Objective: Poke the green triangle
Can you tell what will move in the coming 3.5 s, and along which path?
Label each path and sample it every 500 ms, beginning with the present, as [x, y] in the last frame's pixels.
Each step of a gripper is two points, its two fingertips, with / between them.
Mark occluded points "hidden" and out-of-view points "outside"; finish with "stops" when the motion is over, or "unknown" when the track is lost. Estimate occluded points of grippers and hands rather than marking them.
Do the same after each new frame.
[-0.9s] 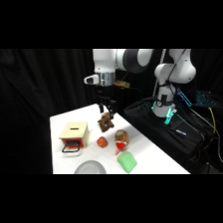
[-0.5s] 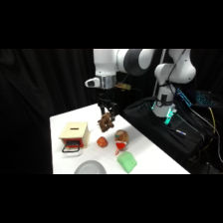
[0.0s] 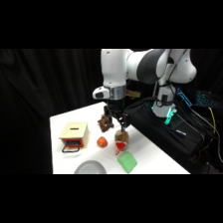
black robot gripper: [110, 124]/[123, 131] [119, 138]/[124, 141] [122, 148]/[124, 150] [124, 156]/[125, 157] [124, 159]/[125, 160] [122, 155]/[125, 157] [118, 143]/[128, 149] [115, 133]/[131, 143]

